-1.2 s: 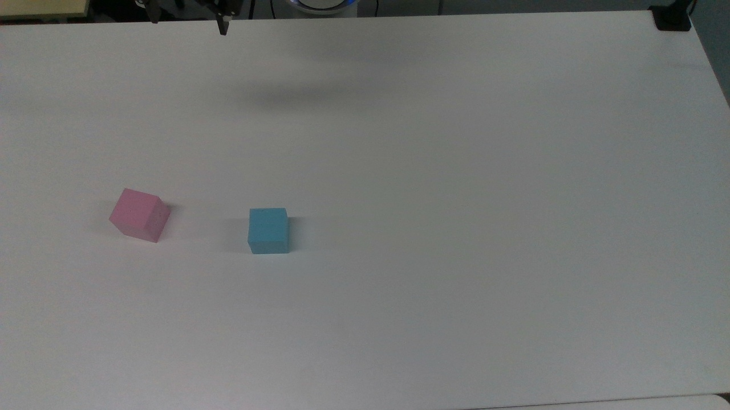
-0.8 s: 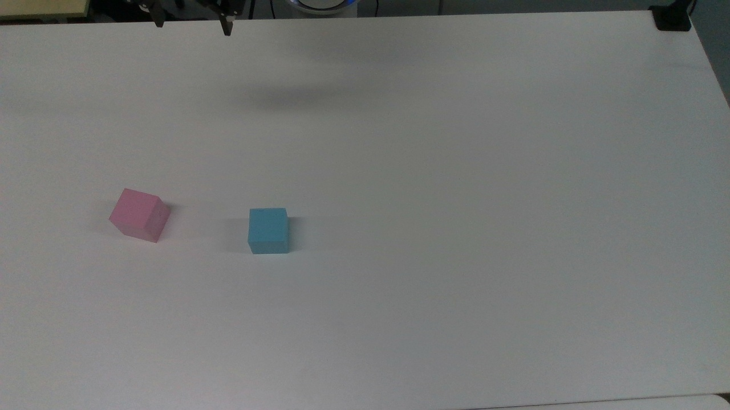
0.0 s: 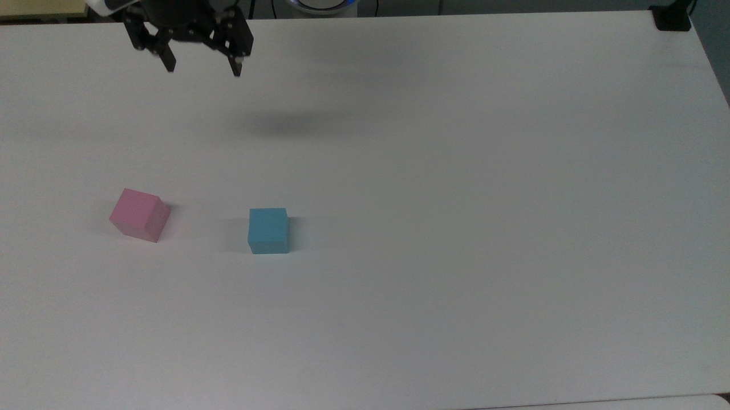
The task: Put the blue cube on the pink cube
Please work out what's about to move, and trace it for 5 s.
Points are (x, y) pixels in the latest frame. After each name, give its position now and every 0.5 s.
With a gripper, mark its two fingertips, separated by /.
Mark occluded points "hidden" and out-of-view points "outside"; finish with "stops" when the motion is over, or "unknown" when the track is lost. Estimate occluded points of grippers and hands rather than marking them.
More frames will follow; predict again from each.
blue cube: (268, 230) (268, 230) (268, 230) (268, 230) (269, 231) (233, 225) (148, 202) (115, 190) (124, 193) stops
gripper: (174, 65)/(234, 68) (187, 184)/(242, 188) (218, 209)/(270, 211) (246, 223)/(298, 225) (252, 234)/(297, 236) (244, 238)/(277, 240) (118, 200)/(155, 206) (103, 194)/(138, 199) (113, 197)/(146, 202) (114, 198)/(146, 203) (106, 195)/(158, 203)

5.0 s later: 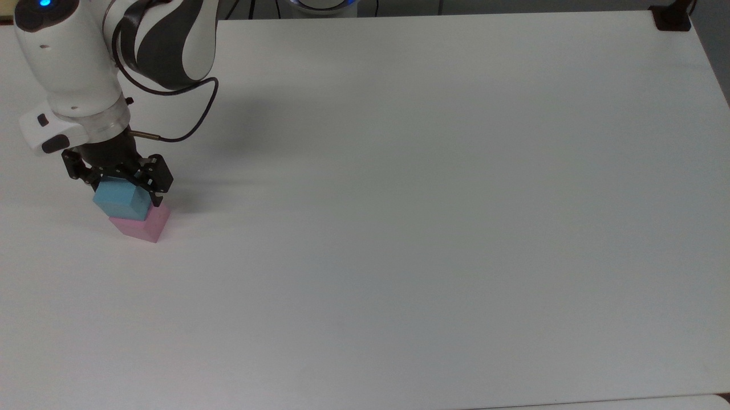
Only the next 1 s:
gripper: (105, 195)/(157, 203) (86, 162)/(144, 169) (147, 46)/(211, 51)

